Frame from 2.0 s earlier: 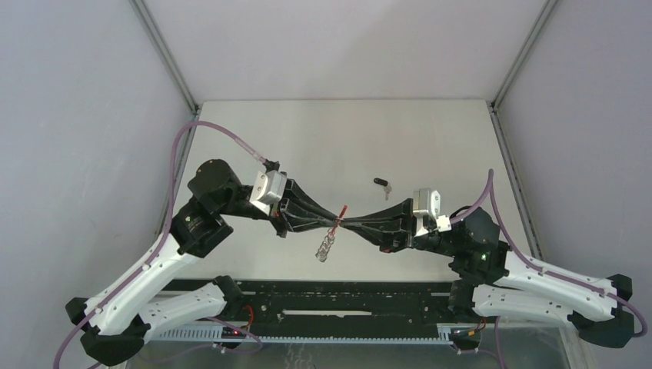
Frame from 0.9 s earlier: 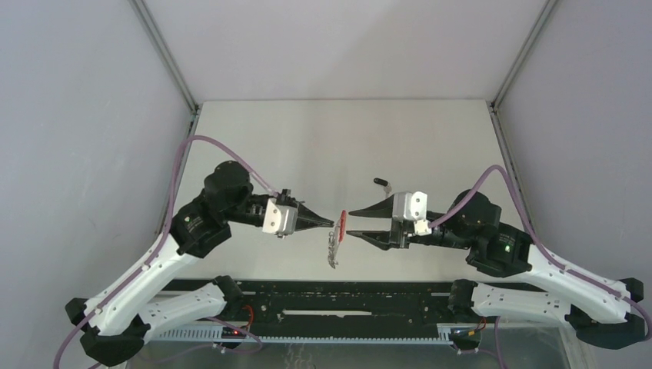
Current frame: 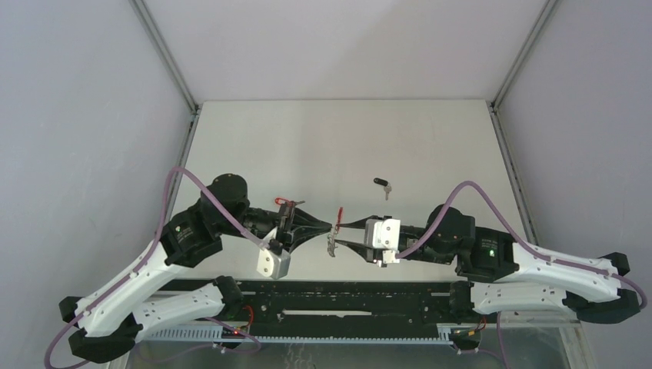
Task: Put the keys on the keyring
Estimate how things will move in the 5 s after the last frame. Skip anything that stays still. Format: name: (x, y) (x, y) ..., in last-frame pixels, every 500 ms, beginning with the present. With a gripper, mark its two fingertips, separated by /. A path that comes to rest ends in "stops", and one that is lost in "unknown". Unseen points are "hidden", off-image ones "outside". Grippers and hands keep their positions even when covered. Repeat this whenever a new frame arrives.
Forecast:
red-handled metal keyring holder: (334, 232) (337, 240) (342, 229) (347, 244) (351, 235) (341, 238) (344, 239) (336, 242) (332, 244) (341, 243) (337, 226)
robot's left gripper: (331, 228)/(331, 228) (331, 228)/(331, 228) (332, 221)/(331, 231) (336, 220)/(335, 224) (336, 228)/(335, 232) (337, 226)/(337, 229) (338, 222)/(336, 228) (336, 225)/(336, 225) (335, 229)/(335, 229) (332, 233)/(332, 233) (331, 211)/(331, 211)
robot's right gripper: (335, 239)/(336, 226) (333, 229)/(333, 229) (339, 220)/(339, 220) (342, 222)/(342, 222) (340, 223)/(340, 223) (339, 224)/(339, 224) (339, 225)/(339, 225) (337, 224)/(337, 224) (342, 233)/(343, 219) (359, 225)/(365, 201) (370, 176)/(391, 167)

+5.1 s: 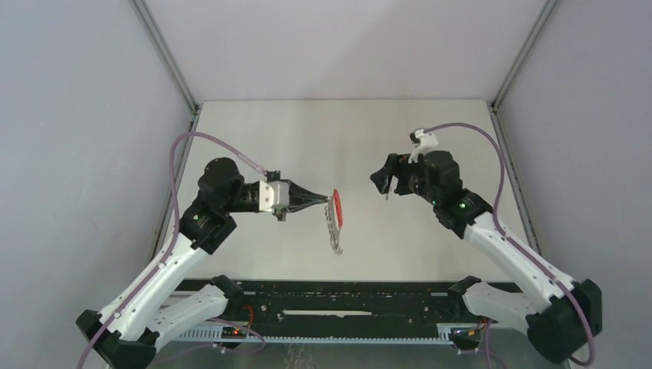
red-handled metal keyring holder: (334, 220) (325, 216) (315, 212) (317, 210) (329, 236) (329, 242) (330, 248) (327, 254) (323, 259) (335, 249) (332, 241)
key with black tag: (383, 187) (383, 187) (383, 187) (383, 187) (383, 187) (369, 202) (355, 217) (348, 228) (347, 236) (340, 240) (339, 241)
robot's left gripper: (328, 200)/(328, 200) (316, 208)/(316, 208) (317, 210)/(317, 210) (317, 210)/(317, 210) (317, 212)/(317, 212) (318, 212)/(318, 212) (320, 222)/(320, 222) (322, 233)/(322, 233) (324, 241)/(324, 241) stops
robot's right gripper: (372, 177)/(394, 174) (387, 189)/(396, 192) (388, 182)/(393, 184) (389, 181)/(391, 182) (388, 181)/(389, 181) (383, 177)/(383, 177) (355, 207)/(355, 207) (350, 222)/(350, 222) (347, 232)/(347, 232) (340, 235)/(340, 235) (338, 236)/(338, 236)

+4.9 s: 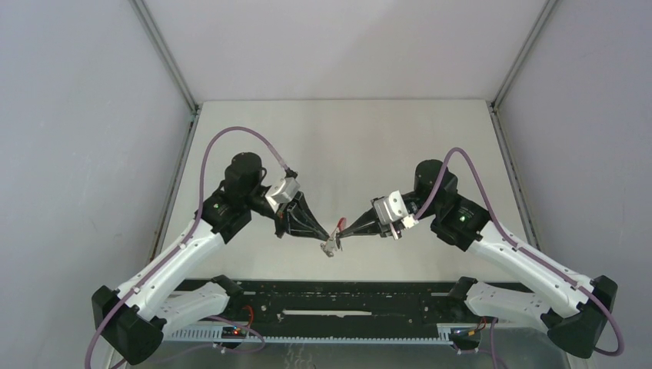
red-handled metal keyring holder: (333, 240) (323, 251) (322, 260) (335, 254) (337, 248) (329, 254) (320, 261) (328, 258) stops
robot's right gripper: (338, 236)/(338, 236) (337, 237)/(337, 237) (333, 236)/(333, 236) (332, 236)/(332, 236) (330, 236)/(330, 236) (328, 238)/(328, 238) (327, 239)/(327, 239) (323, 233)/(323, 233) (328, 237)/(328, 237) stops

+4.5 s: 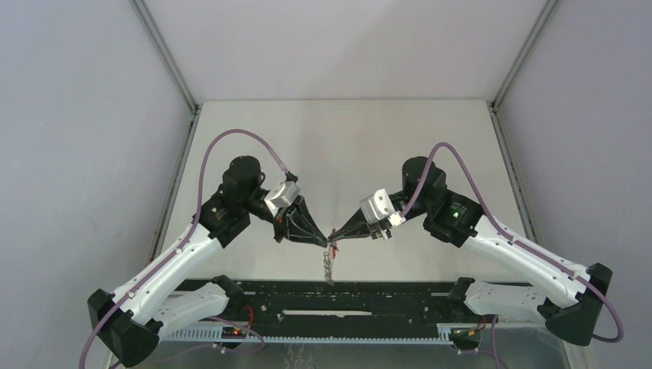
red-handled metal keyring holder: (330, 257) (328, 258) (326, 259) (330, 257) (332, 251) (330, 249) (333, 241) (335, 234) stops
key with black tag: (333, 244) (332, 244) (332, 244) (335, 243) (336, 237) (337, 234) (339, 224) (338, 216) (337, 213) (334, 212) (338, 219)
robot's left gripper: (328, 245)/(328, 245) (327, 246)/(327, 246) (326, 247)/(326, 247) (329, 242)/(329, 242) (329, 240)/(329, 240) (329, 236)/(329, 236) (333, 228)/(333, 228) (334, 218)/(334, 218) (334, 217)/(334, 217) (334, 216)/(334, 216) (334, 216)/(333, 225)
robot's right gripper: (328, 239)/(328, 239) (328, 240)/(328, 240) (326, 239)/(326, 239) (327, 239)/(323, 228) (329, 230)/(325, 217) (329, 216)/(326, 202) (344, 195)/(344, 178) (342, 218)/(341, 204) (337, 217)/(337, 207) (335, 215)/(335, 213) (336, 215)/(336, 215)

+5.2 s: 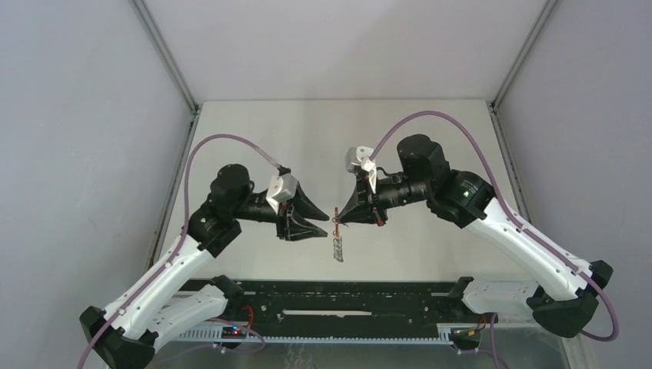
red-handled metal keyring holder: (337, 235) (334, 248) (333, 254) (332, 255) (333, 247) (334, 240) (334, 233) (337, 233) (336, 236) stops
key with black tag: (339, 221) (336, 234) (333, 240) (330, 239) (329, 231) (329, 222) (329, 216) (332, 220) (333, 224) stops
robot's left gripper: (329, 219)/(327, 232) (322, 211)/(319, 229) (329, 228)/(323, 244) (327, 236)/(327, 237) (324, 233)/(324, 233) (321, 228)/(321, 228) (326, 225)/(326, 225) (323, 216)/(323, 227) (331, 217)/(331, 232) (331, 227)/(331, 228) (331, 228)/(331, 228)
robot's right gripper: (338, 219)/(338, 219) (334, 232)/(334, 232) (328, 236)/(328, 236) (328, 238)/(328, 238) (332, 228)/(332, 228) (334, 219)/(334, 219) (332, 214)/(332, 214) (336, 213)/(336, 213) (332, 221)/(332, 221) (331, 224)/(331, 224) (339, 229)/(339, 215)

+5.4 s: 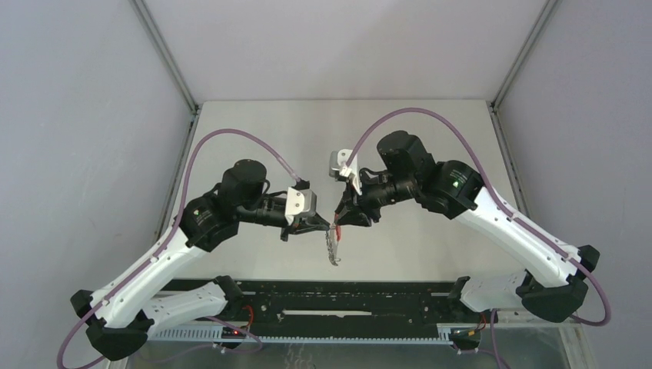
robot's left gripper: (330, 227)/(330, 227) (328, 227)/(328, 227) (328, 227)/(328, 227) (325, 217)/(325, 228) (324, 208)/(324, 218) (325, 212)/(324, 222) (322, 214)/(321, 224) (324, 220)/(324, 222) (326, 225)/(326, 225) (324, 230)/(324, 230) (326, 207)/(327, 224)
robot's right gripper: (336, 222)/(336, 213) (334, 229)/(334, 221) (330, 226)/(330, 226) (338, 221)/(338, 221) (333, 220)/(333, 220) (331, 217)/(331, 217) (330, 219)/(330, 219) (329, 219)/(329, 219) (330, 217)/(330, 217) stops

